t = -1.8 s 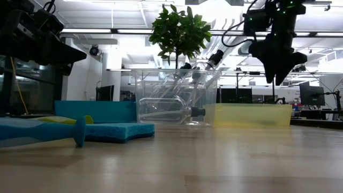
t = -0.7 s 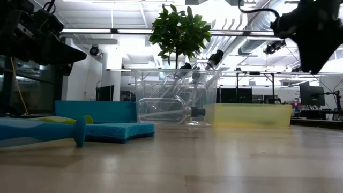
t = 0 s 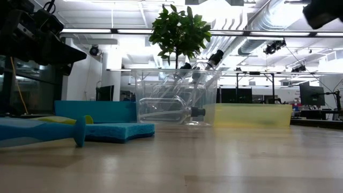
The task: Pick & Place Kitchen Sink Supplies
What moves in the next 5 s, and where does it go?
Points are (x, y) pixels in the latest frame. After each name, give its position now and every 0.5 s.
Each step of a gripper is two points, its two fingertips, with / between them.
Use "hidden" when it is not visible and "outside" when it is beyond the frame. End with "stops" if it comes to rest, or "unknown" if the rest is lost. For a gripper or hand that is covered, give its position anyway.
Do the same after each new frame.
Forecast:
teal scrub sponge: hidden hidden hidden hidden hidden hidden hidden hidden (312, 82) (283, 79) (264, 86)
robot's right gripper: outside outside outside outside outside outside outside outside (297, 79)/(297, 79) (273, 76)/(273, 76) (249, 77)/(249, 77)

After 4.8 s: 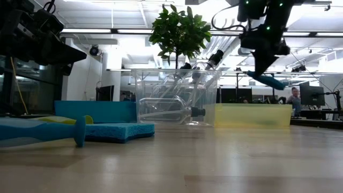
teal scrub sponge: (266, 80) (262, 93) (258, 106) (259, 111) (260, 116) (260, 118) stops
robot's right gripper: (258, 77)/(258, 77) (246, 82)/(246, 82) (253, 103)/(253, 103) (256, 110)/(256, 110) (255, 110)/(257, 110) (255, 106)/(260, 105) (262, 77)/(268, 78) (297, 76)/(307, 79) (341, 109)/outside outside outside

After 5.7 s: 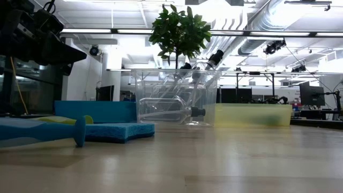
blue and white dish brush: hidden hidden hidden hidden hidden hidden (335, 84) (307, 79) (255, 69) (212, 51) (195, 34)
robot's right gripper: outside outside outside outside outside outside outside (304, 85)/(305, 84) (247, 71)/(248, 70) (206, 59)/(207, 59) (187, 31)/(188, 31)

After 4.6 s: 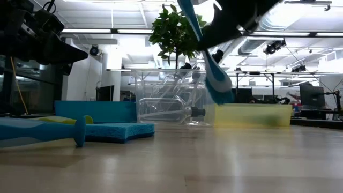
blue and white dish brush: (204, 46) (192, 31) (160, 19) (141, 24) (137, 25) (141, 31) (143, 34) (142, 35) (143, 36) (142, 35) (129, 35)
robot's left gripper: (84, 50)/(84, 50) (86, 49)/(86, 49) (91, 17)/(83, 4) outside outside outside outside outside outside outside outside
robot's right gripper: (200, 51)/(201, 51) (185, 30)/(186, 30) (154, 14)/(156, 15) (132, 18)/(133, 19) (133, 24)/(135, 25) (139, 35)/(141, 36) (137, 31)/(138, 31) (139, 36)/(140, 36) (139, 37)/(141, 38) (140, 36)/(147, 38) (166, 24)/(172, 30)

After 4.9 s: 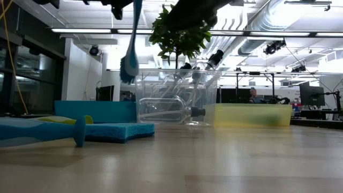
blue and white dish brush: (133, 34) (110, 39) (93, 61) (95, 83) (93, 87) (94, 92) hidden hidden hidden hidden hidden
robot's left gripper: outside (129, 4)/(130, 2) (118, 38)/(119, 38) (118, 65)/(119, 65) (121, 77)/(122, 76) (121, 87)/(123, 87) (119, 87)/(121, 87) (114, 86)/(117, 85) (108, 65)/(111, 63) (114, 43)/(113, 37) (89, 48)/(85, 39)
robot's right gripper: (162, 25)/(168, 29) (182, 29)/(187, 36) (207, 46)/(211, 47) (215, 53)/(219, 52) (214, 53)/(219, 51) (214, 53)/(219, 52) (214, 53)/(220, 52) (216, 53)/(220, 53) (221, 52)/(226, 52) (229, 40)/(232, 42) (230, 35)/(234, 39)

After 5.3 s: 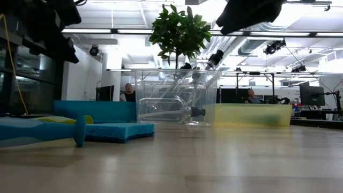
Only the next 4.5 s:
robot's left gripper: (76, 52)/(69, 41) (71, 52)/(61, 41) (82, 61)/(73, 51) (84, 64)/(76, 55) (84, 64)/(77, 55) (87, 61)/(80, 51) (90, 58)/(84, 47) (91, 59)/(87, 48) stops
robot's right gripper: (217, 26)/(222, 33) (186, 74)/(191, 76) (170, 96)/(176, 96) (168, 109)/(163, 100) (170, 114)/(158, 103) (171, 121)/(155, 108) (163, 129)/(145, 112) (156, 138)/(139, 121) (151, 140)/(140, 128) (146, 135)/(146, 134)

